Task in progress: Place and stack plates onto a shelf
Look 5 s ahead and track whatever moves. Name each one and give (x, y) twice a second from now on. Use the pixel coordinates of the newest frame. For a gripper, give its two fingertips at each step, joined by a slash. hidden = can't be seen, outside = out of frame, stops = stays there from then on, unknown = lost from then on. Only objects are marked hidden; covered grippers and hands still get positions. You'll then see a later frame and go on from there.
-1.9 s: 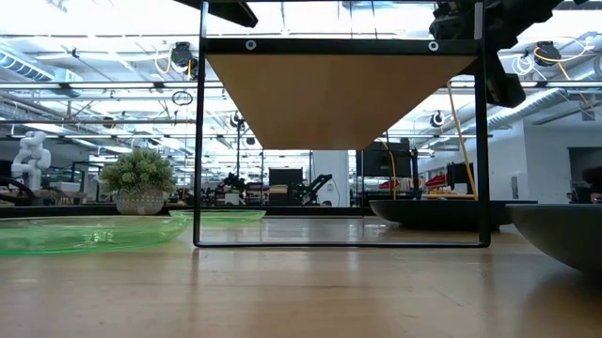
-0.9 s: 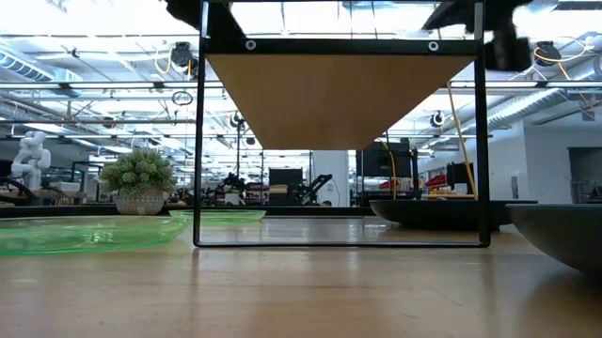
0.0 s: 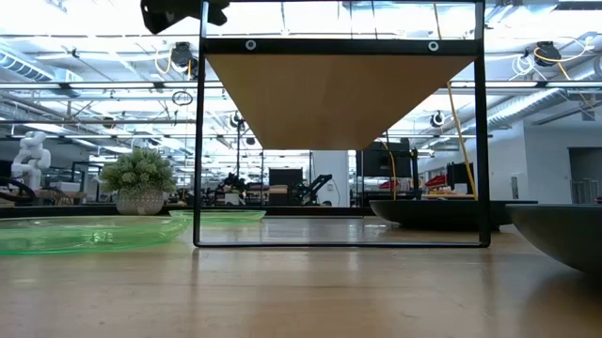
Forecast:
purple plate: hidden hidden hidden hidden hidden hidden hidden hidden (563, 51) (529, 35) (458, 19)
robot's left gripper: (225, 20)/(226, 5) outside outside outside outside outside outside (160, 3)/outside (160, 6)/outside (158, 20)/(159, 1) (147, 32)/(148, 15)

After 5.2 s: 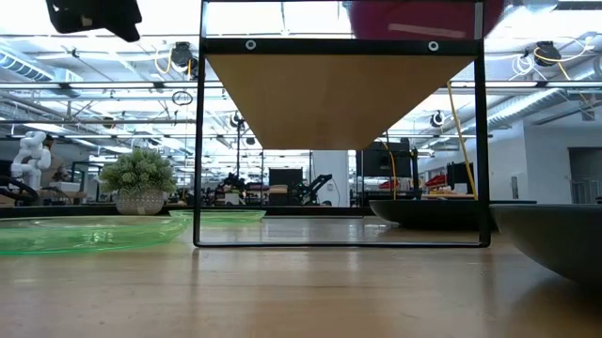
purple plate: (425, 15) (369, 25) (330, 52) hidden hidden hidden hidden hidden hidden hidden hidden
robot's left gripper: (139, 39)/(140, 23) (159, 70)/(163, 61) (162, 84)/(167, 77) (163, 83)/(170, 76) (164, 83)/(171, 76) (164, 83)/(171, 76) (163, 83)/(169, 75) (166, 84)/(172, 77) (173, 86)/(178, 80) (171, 86)/(176, 79) (166, 85)/(171, 77)
robot's right gripper: outside (401, 21)/(401, 21) (360, 58)/(360, 58) (355, 78)/(355, 78) (359, 96)/(359, 96) (354, 94)/(351, 94) (359, 88)/(354, 87) (324, 79)/(324, 80) (342, 121)/(342, 121) (349, 125)/(349, 125) (345, 104)/(345, 104)

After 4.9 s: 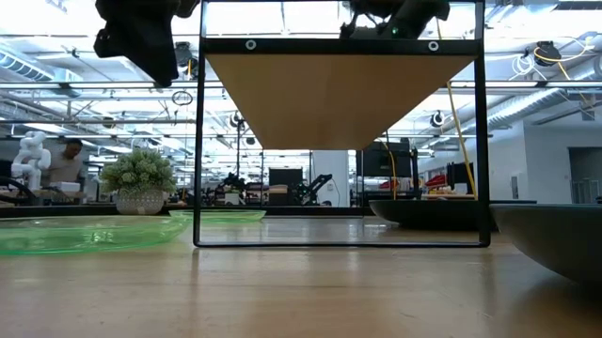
robot's left gripper: (170, 86)/(176, 78) (108, 75)/(106, 62) outside outside outside outside outside outside outside outside outside
robot's right gripper: (347, 112)/(347, 112) (353, 60)/(353, 60) outside outside outside outside outside outside outside outside outside

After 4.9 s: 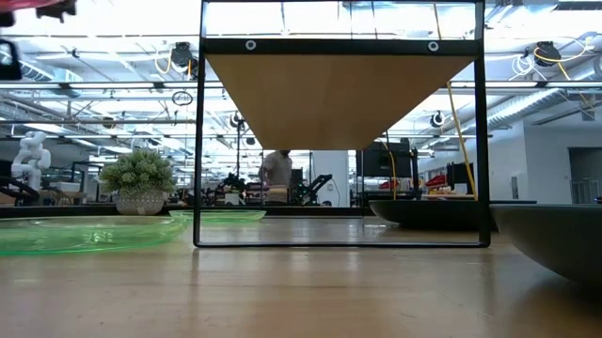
translucent pink plate: (23, 3) hidden hidden hidden hidden hidden (325, 33) (332, 40) (334, 40) (335, 40) hidden
robot's left gripper: outside outside outside outside outside (287, 11)/(287, 11) (267, 51)/(267, 51) (268, 63)/(268, 63) (276, 51)/(276, 51) (265, 72)/(265, 72) (259, 79)/(263, 74)

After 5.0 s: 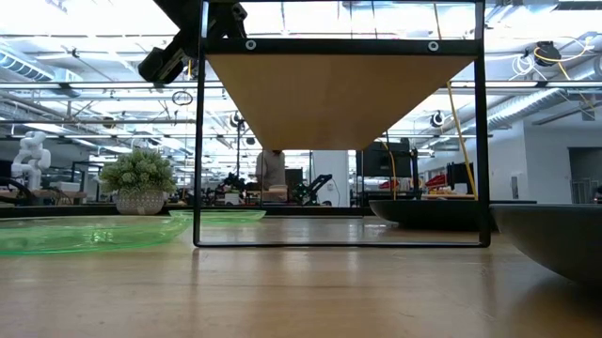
dark gray deep plate: (568, 238) (568, 238) (568, 238) (568, 238) (568, 238) (568, 238) (568, 238) (568, 238) (568, 238) (564, 237) (550, 195)
robot's left gripper: (259, 79)/(263, 74) (255, 83)/(268, 69) (250, 76)/(265, 60) (246, 64)/(260, 47) (207, 52)/(221, 35) (171, 53)/(185, 35) (133, 58)/(144, 39) (117, 49)/(126, 29) (128, 52)/(137, 33) (133, 55)/(142, 37) (142, 60)/(150, 43)

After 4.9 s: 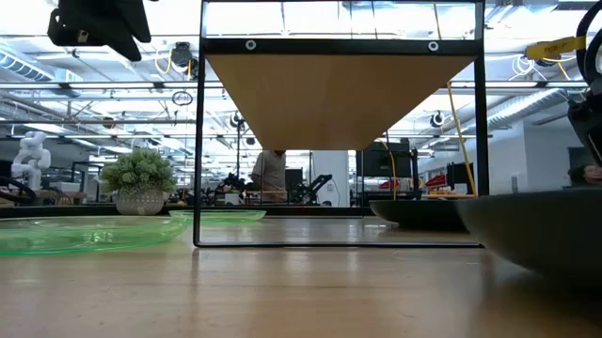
dark gray deep plate: (555, 233) (531, 45) hidden hidden (346, 6) (332, 19) hidden hidden hidden hidden hidden
robot's left gripper: (140, 59)/(148, 41) (148, 64)/(155, 48) (164, 73)/(171, 60) (163, 74)/(167, 60) (168, 78)/(174, 65) (183, 91)/(191, 81) (182, 99)/(190, 91) (177, 101)/(185, 93) stops
robot's right gripper: outside outside outside outside (388, 7)/(388, 7) (366, 46)/(367, 47) (353, 72)/(353, 72) (360, 96)/(360, 96) (367, 104)/(368, 104) (370, 107)/(371, 108) (371, 107)/(372, 108)

